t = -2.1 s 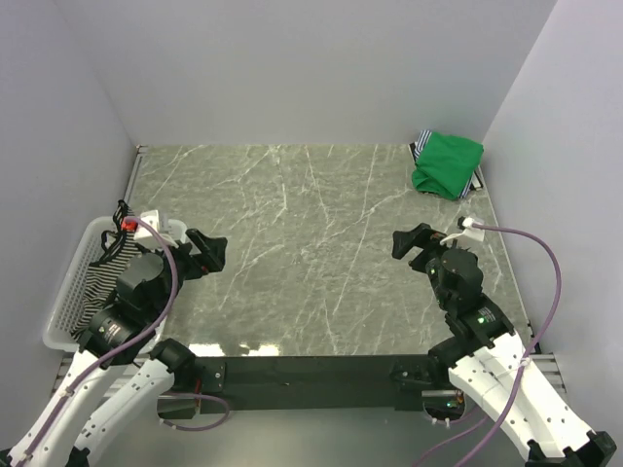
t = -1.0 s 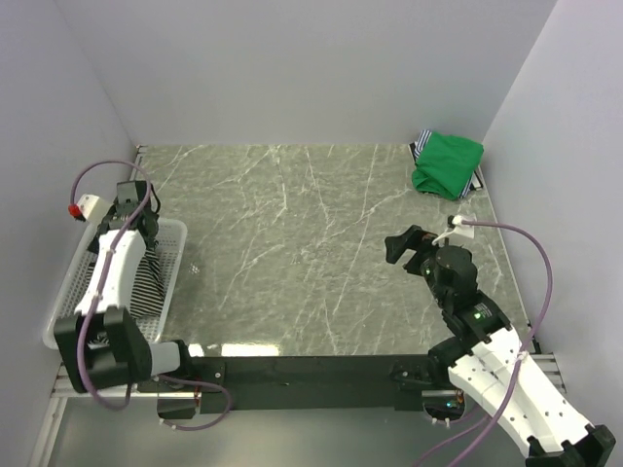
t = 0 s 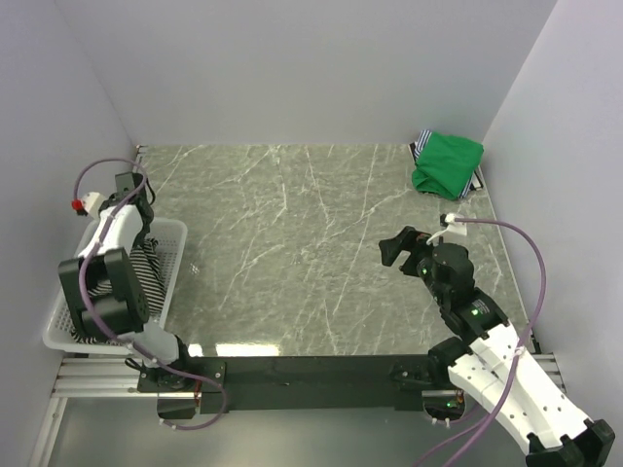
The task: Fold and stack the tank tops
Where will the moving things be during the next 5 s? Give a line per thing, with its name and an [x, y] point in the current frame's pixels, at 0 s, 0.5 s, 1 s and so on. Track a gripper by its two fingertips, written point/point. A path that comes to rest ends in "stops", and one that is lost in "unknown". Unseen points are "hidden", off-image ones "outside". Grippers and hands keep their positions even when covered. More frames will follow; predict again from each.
black-and-white striped tank top: [118, 278] [120, 215] [219, 212] [339, 229] [331, 240] stops
robot's left gripper: [131, 243]/[131, 243] [92, 152]/[92, 152] [201, 65]/[201, 65] [320, 132]/[320, 132] [304, 157]/[316, 154] [290, 263]/[299, 263] [309, 322]/[322, 328] [308, 320]/[324, 328] [309, 320]/[311, 320] [307, 317]/[307, 317] [306, 315]/[306, 315]
robot's right gripper: [381, 242]/[409, 248] [379, 234]/[406, 238] [379, 206]/[406, 210] [380, 205]/[408, 210] [368, 237]/[393, 246] [361, 257]/[380, 264] [364, 249]/[382, 256] [358, 234]/[377, 242] [356, 237]/[369, 243] [357, 234]/[365, 238] [350, 235]/[360, 239]

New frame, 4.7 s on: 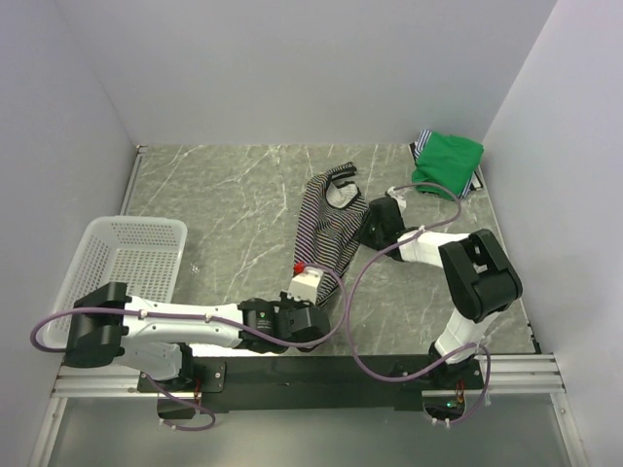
black-and-white striped tank top: [329, 240] [326, 240] [324, 240] [332, 224] [317, 197] [298, 162] [297, 185] [299, 213] [299, 234] stops
robot's left gripper: [306, 316]/[306, 316] [306, 314]/[306, 314] [302, 306]/[302, 306] [271, 255]/[271, 255] [255, 196]/[255, 196] [226, 106]/[226, 106] [257, 199]/[257, 199] [287, 306]/[287, 306] [262, 307]/[262, 307] [255, 308]/[255, 308] [253, 302]/[253, 302]
robot's right gripper: [355, 235]/[363, 239] [349, 236]/[359, 240] [358, 243]/[358, 243] [389, 186]/[389, 186] [421, 143]/[421, 143] [376, 86]/[376, 86] [370, 159]/[370, 159] [379, 239]/[379, 239] [389, 226]/[404, 233] [384, 221]/[396, 228] [388, 220]/[388, 220]

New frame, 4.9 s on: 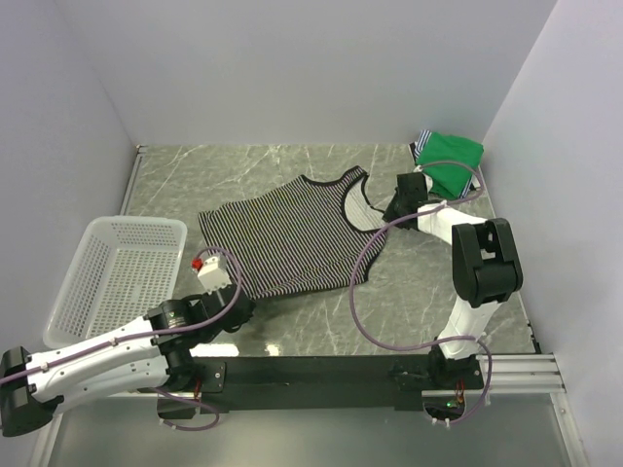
robot's left gripper: [253, 303]/[253, 303] [247, 253]/[247, 253] [248, 253]/[248, 253] [254, 268]/[254, 268] [263, 288]/[263, 288] [257, 287]/[257, 287] [247, 273]/[247, 273] [247, 265]/[247, 265] [242, 259]/[242, 259] [234, 256]/[234, 256] [273, 278]/[273, 278]
robot's right gripper: [387, 219]/[387, 219] [380, 228]/[389, 232] [368, 246]/[379, 252] [381, 220]/[381, 220] [382, 239]/[395, 236] [397, 224]/[414, 228] [385, 228]/[397, 231] [401, 216]/[401, 216] [399, 230]/[405, 228] [396, 221]/[411, 220] [352, 242]/[366, 244]

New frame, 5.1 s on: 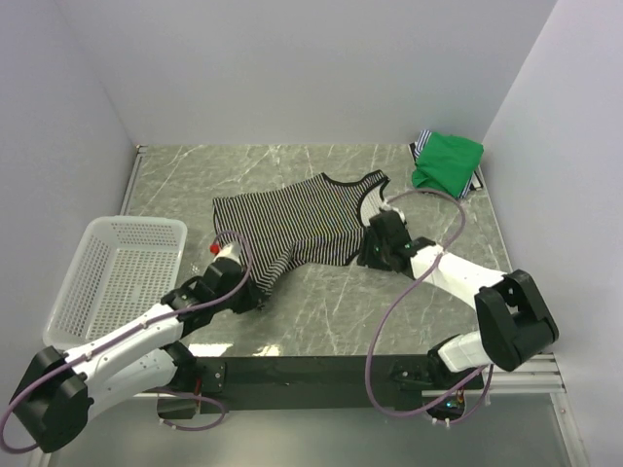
black-and-white striped tank top: [300, 230] [300, 230] [300, 230] [299, 227] [298, 231] [306, 171] [310, 125] [301, 178] [300, 226] [312, 241] [316, 244]
robot's left gripper: [267, 297]/[267, 297] [262, 293]/[262, 293] [259, 289]/[259, 289] [262, 273]/[262, 273] [255, 278]/[255, 278] [241, 198]/[241, 198] [221, 121]/[221, 121] [240, 238]/[240, 238] [236, 255]/[236, 255] [260, 293]/[260, 293] [257, 283]/[257, 283]
robot's right gripper: [358, 260]/[371, 263] [341, 263]/[354, 268] [345, 262]/[345, 262] [370, 224]/[370, 224] [345, 242]/[345, 242] [355, 165]/[355, 165] [388, 80]/[388, 80] [367, 219]/[367, 219] [352, 249]/[352, 249] [378, 275]/[378, 275] [377, 263]/[377, 263]

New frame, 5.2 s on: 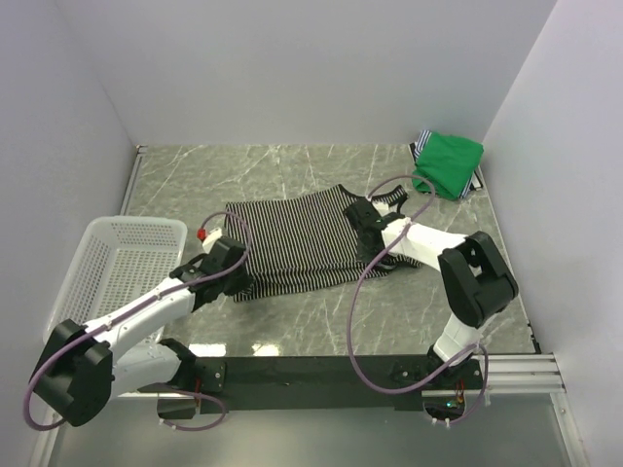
black-and-white striped tank top: [316, 243] [316, 241] [317, 236] [318, 235] [318, 235] [320, 235] [320, 235] [327, 247] [322, 257] [319, 261] [323, 265]
robot's left gripper: [249, 280]/[249, 280] [242, 268]/[242, 268] [239, 263]/[239, 263] [221, 254]/[234, 245] [257, 254]/[257, 254] [258, 269]/[258, 269] [258, 268]/[258, 268] [285, 289]/[285, 289] [282, 313]/[282, 313] [254, 262]/[255, 261] [232, 249]/[233, 249]
robot's right gripper: [370, 261]/[370, 261] [364, 246]/[364, 246] [358, 237]/[358, 237] [360, 232]/[371, 233] [383, 242]/[393, 245] [403, 244]/[413, 248] [415, 220]/[424, 224] [397, 216]/[406, 220] [380, 229]/[388, 231] [368, 263]/[376, 266] [378, 273]/[385, 276]

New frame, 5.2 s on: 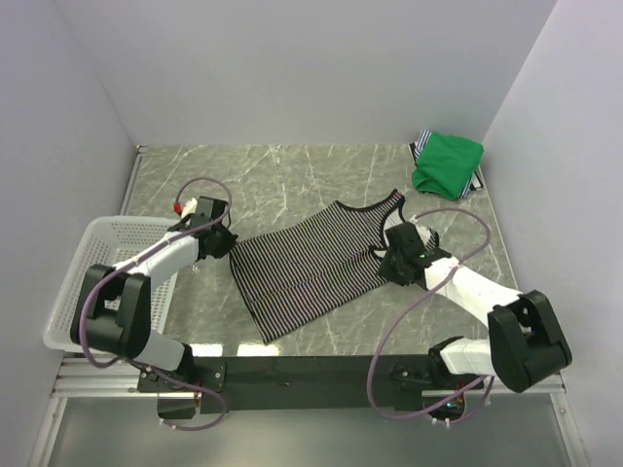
robot's left gripper: [232, 247]/[233, 245] [225, 246]/[233, 240] [225, 250]/[233, 245] [229, 249]/[231, 247] [232, 246]/[232, 246] [233, 235]/[233, 235] [231, 234]/[233, 232] [232, 237]/[239, 233] [237, 233]/[241, 229] stops
robot's right gripper: [379, 273]/[387, 276] [339, 196]/[350, 197] [335, 200]/[346, 199] [332, 201]/[343, 200] [333, 200]/[336, 199] [343, 201]/[343, 201] [352, 191]/[352, 191] stops

